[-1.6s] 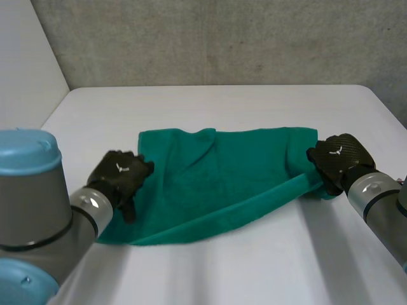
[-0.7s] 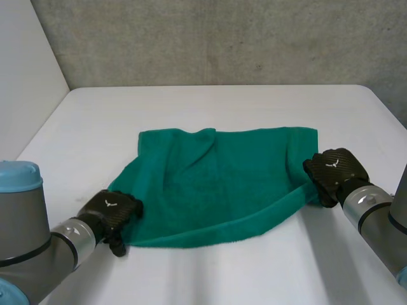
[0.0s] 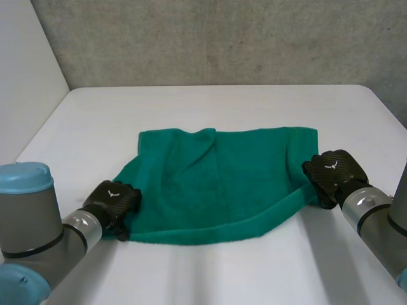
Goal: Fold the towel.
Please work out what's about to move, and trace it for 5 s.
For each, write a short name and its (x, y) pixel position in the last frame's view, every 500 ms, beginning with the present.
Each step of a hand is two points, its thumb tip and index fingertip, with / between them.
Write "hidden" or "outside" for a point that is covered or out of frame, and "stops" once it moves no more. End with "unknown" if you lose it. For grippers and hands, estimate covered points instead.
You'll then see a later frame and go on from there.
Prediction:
green towel: (213, 186) (219, 187) (223, 186) (220, 175) (217, 164) (224, 168) (231, 173) (231, 173) (231, 173) (225, 172) (228, 174)
left robot hand: (123, 238)/(137, 205) (106, 233)/(123, 199) (93, 223)/(113, 191) (100, 200)/(116, 171) (106, 177)/(118, 150) (105, 177)/(117, 149) (103, 181)/(116, 152) (103, 179)/(115, 151) (103, 178)/(115, 150) (95, 200)/(109, 172) (106, 195)/(119, 171)
right robot hand: (326, 207)/(307, 172) (344, 222)/(316, 188) (355, 232)/(321, 198) (338, 220)/(312, 185) (320, 209)/(303, 172) (333, 196)/(315, 155) (347, 190)/(327, 148) (334, 219)/(316, 182) (325, 234)/(312, 201) (350, 219)/(333, 187) (360, 197)/(341, 169)

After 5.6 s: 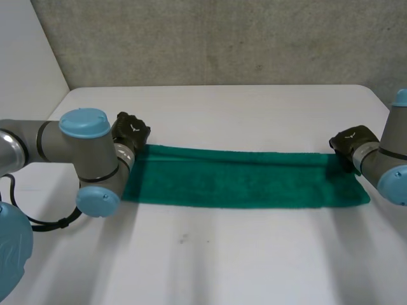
green towel: (240, 179) (238, 172) (242, 170) (235, 165) (238, 165) (242, 162) (240, 163) (247, 170) (257, 183) (264, 193) (262, 199)
left robot hand: (139, 154)/(147, 137) (133, 148)/(149, 98) (132, 170)/(149, 121) (135, 173)/(154, 125) (148, 160)/(166, 116) (144, 163)/(163, 118) (134, 189)/(153, 146) (123, 210)/(142, 167) (112, 217)/(132, 170) (113, 212)/(133, 161) (135, 200)/(156, 144)
right robot hand: (348, 170)/(334, 149) (351, 165)/(340, 118) (362, 161)/(353, 118) (364, 161)/(361, 137) (366, 167)/(354, 124) (375, 152)/(370, 107) (364, 173)/(354, 133) outside outside outside (239, 210)/(210, 179)

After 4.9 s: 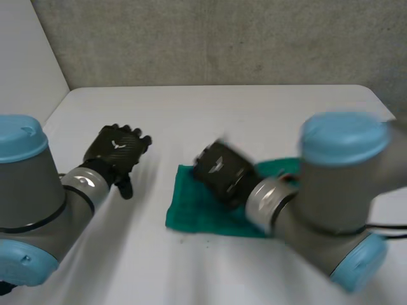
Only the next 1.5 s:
green towel: (264, 198) (255, 204) (239, 208) (212, 208)
left robot hand: (127, 196)/(148, 140) (168, 214)/(186, 160) (177, 215)/(192, 160) (136, 189)/(148, 130)
right robot hand: (227, 206)/(196, 175) (288, 227)/(262, 195) (285, 242)/(262, 207) (188, 245)/(162, 210)

